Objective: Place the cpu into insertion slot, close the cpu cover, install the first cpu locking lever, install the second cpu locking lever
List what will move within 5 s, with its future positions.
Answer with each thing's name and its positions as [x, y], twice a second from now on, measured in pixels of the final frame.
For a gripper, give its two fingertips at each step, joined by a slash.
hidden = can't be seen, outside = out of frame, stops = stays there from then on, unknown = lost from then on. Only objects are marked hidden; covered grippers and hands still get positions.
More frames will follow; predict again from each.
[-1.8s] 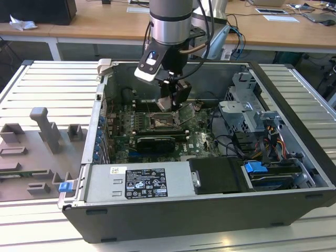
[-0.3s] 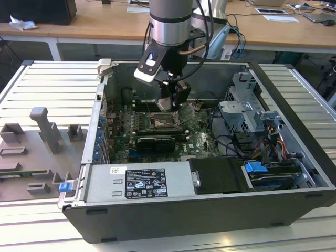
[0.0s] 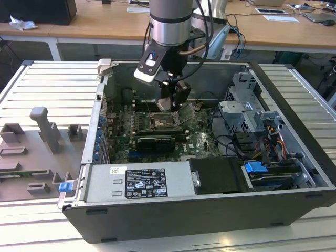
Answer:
silver cpu chip: [166, 104] [166, 104] [166, 104] [166, 105] [166, 106] [166, 106] [165, 109] [165, 111] stops
gripper: [174, 112]/[166, 101] [174, 112]/[166, 101] [174, 112]/[166, 101] [174, 113]/[166, 102] [174, 114]/[167, 103] [173, 115]/[168, 104] [173, 117]/[168, 106] [171, 120]/[167, 109] stops

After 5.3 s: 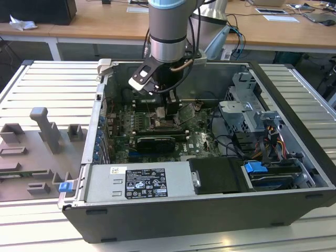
silver cpu chip: [164, 112] [163, 114] [163, 115] [163, 117] [163, 118] stops
gripper: [169, 121]/[166, 110] [168, 122]/[165, 111] [167, 124]/[165, 113] [167, 126]/[165, 115] [166, 127]/[165, 116] [166, 127]/[165, 116] [166, 128]/[165, 117] [166, 128]/[165, 117] [166, 128]/[165, 117] stops

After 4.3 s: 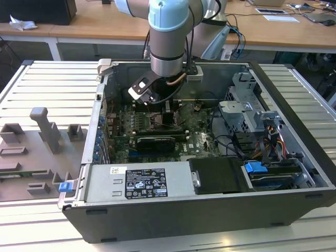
gripper: [166, 129]/[165, 116] [167, 128]/[165, 115] [167, 126]/[165, 113] [167, 122]/[165, 113] [166, 119]/[166, 116] [166, 117]/[166, 117] [166, 117]/[166, 117] [166, 116]/[166, 116] [166, 114]/[166, 114] [168, 114]/[168, 114] [168, 111]/[168, 111]

